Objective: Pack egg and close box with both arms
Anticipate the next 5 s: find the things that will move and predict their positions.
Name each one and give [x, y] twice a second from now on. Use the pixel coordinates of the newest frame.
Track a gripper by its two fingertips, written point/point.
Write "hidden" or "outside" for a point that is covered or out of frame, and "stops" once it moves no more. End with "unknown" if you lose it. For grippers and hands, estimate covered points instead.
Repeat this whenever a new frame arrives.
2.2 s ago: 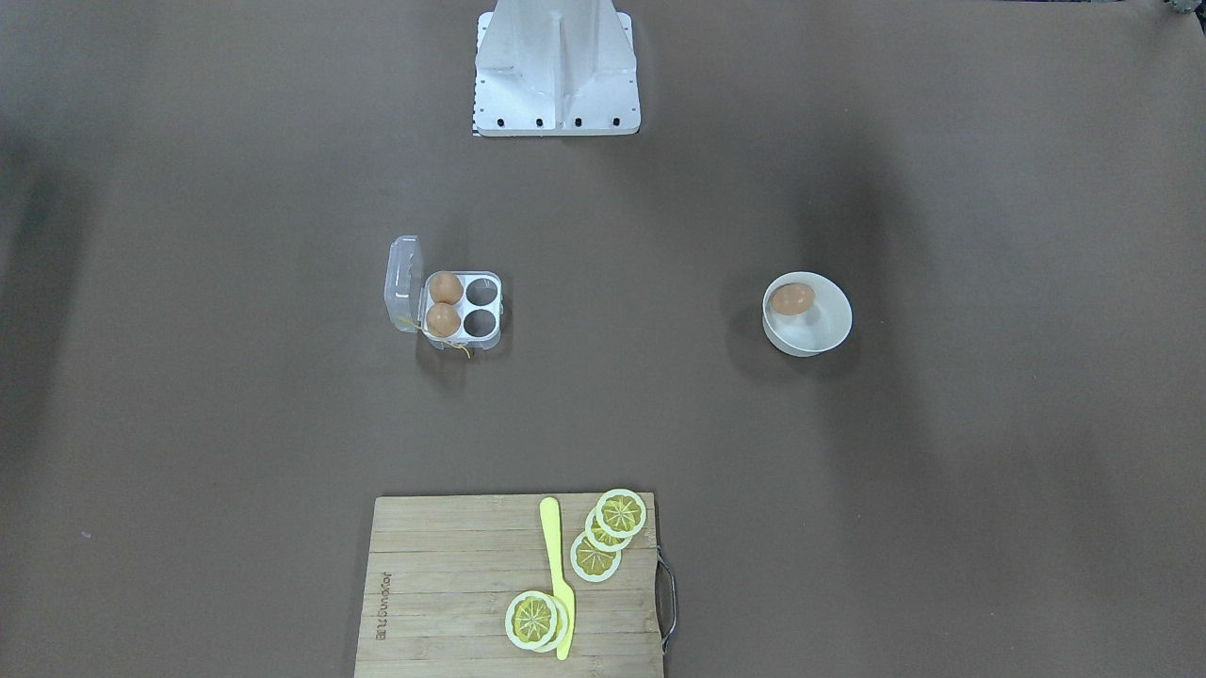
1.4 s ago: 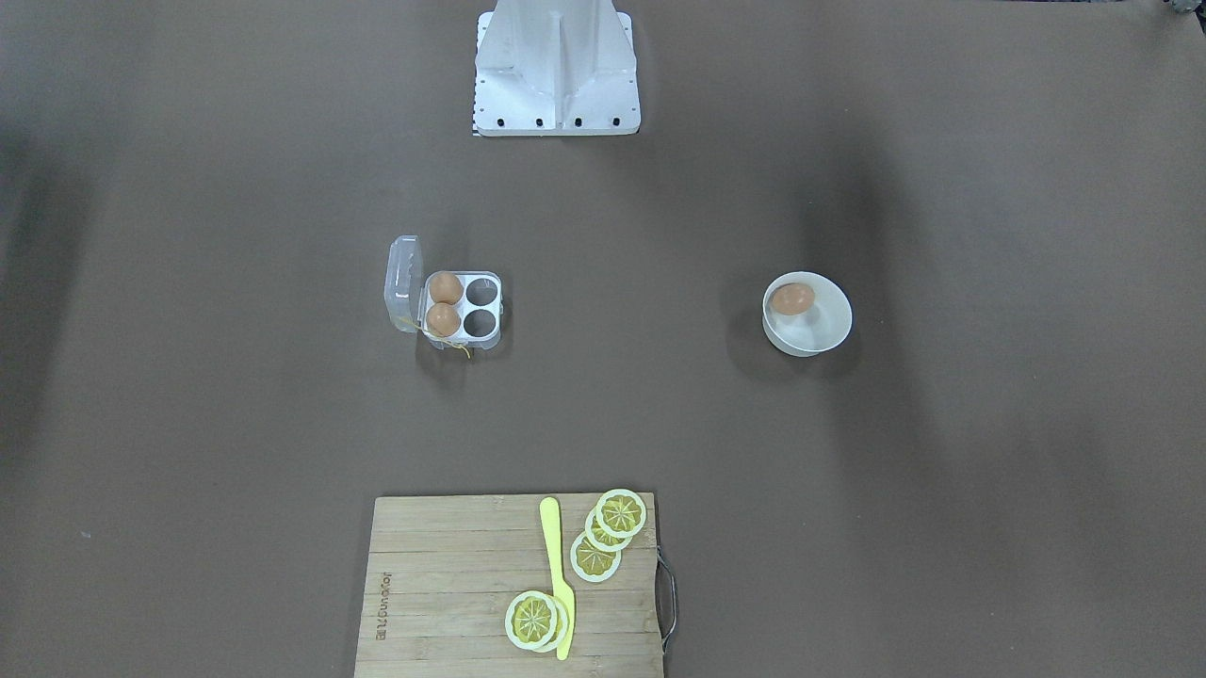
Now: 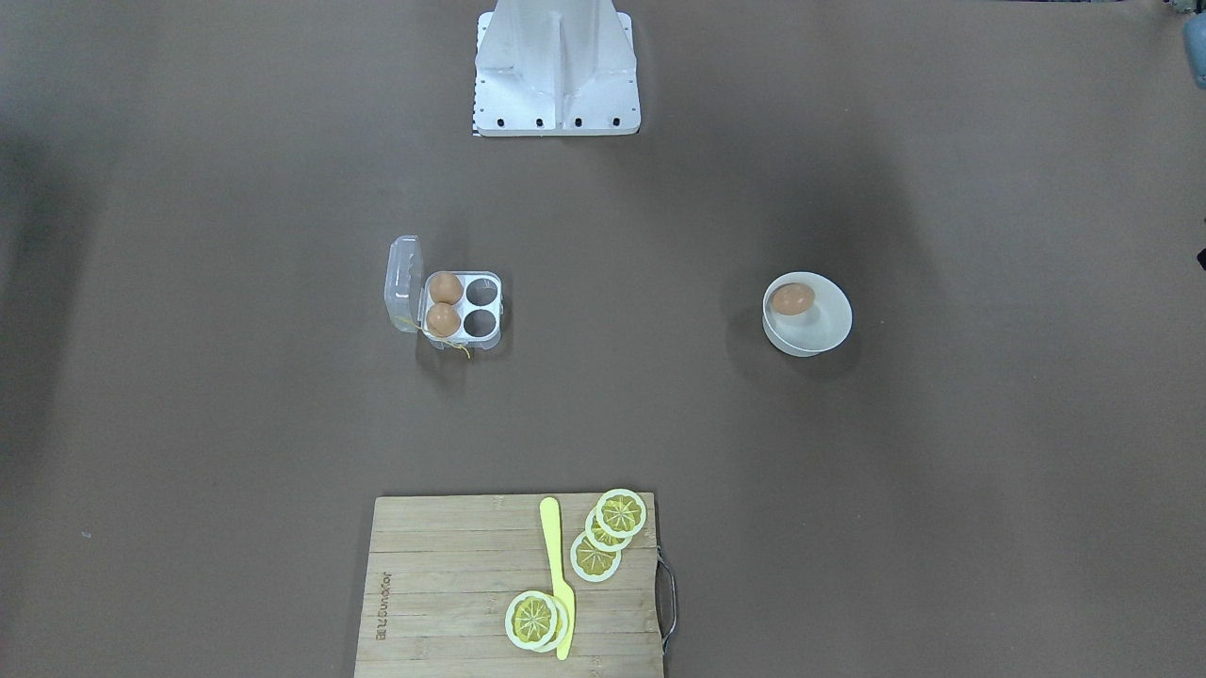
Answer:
robot's left gripper: outside/[1200, 267] [1083, 281]/[1015, 284] [896, 285]/[833, 294] [848, 288]/[795, 294] [835, 304]/[786, 309] [829, 311]/[780, 314] [822, 304]/[770, 307] [819, 300]/[766, 303] [813, 296]/[761, 298] [812, 298]/[763, 300] [802, 294]/[761, 295]

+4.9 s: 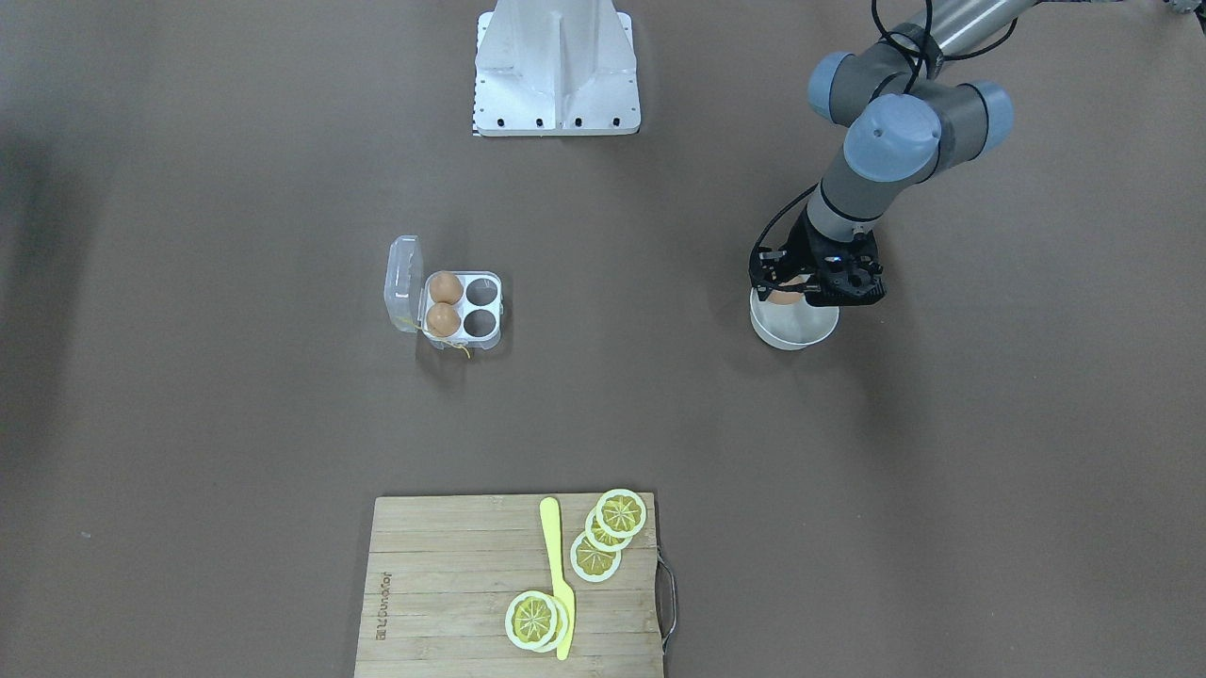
brown egg: [786, 290] [754, 285] [722, 281] [681, 277] [576, 277] [480, 278] [476, 287] [473, 297] [473, 306] [477, 315] [479, 320]
robot's left gripper: [802, 295]/[762, 296] [802, 294]/[762, 294] [804, 290]/[762, 292] [681, 277]/[642, 281] [550, 270]/[512, 270] [493, 284]/[455, 281] [489, 287]/[451, 284] [499, 287]/[450, 282] [507, 288]/[452, 282] [572, 320]/[515, 322] [692, 298]/[626, 309]

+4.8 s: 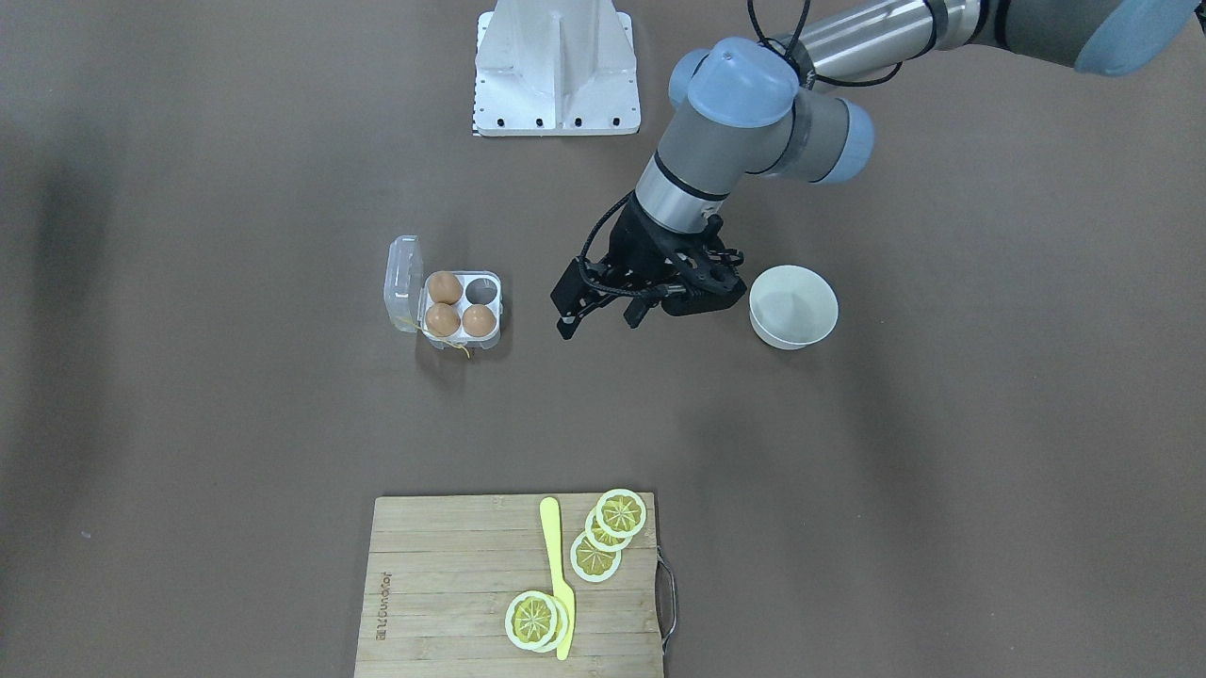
robot's left gripper: [628, 323]/[567, 332] [740, 279]/[675, 292] [782, 281]/[720, 295] [790, 284]/[728, 299] [792, 289]/[730, 305] [799, 291]/[738, 307] [823, 297]/[760, 310] [941, 323]/[870, 328] [1127, 294]/[1044, 287] outside/[1165, 246] outside
robot's right gripper: outside [50, 297]/[28, 300] [247, 273]/[247, 273] [337, 265]/[337, 265] [387, 272]/[387, 272] [438, 261]/[438, 261] [433, 276]/[402, 281] [270, 326]/[194, 327] [16, 336]/outside outside outside

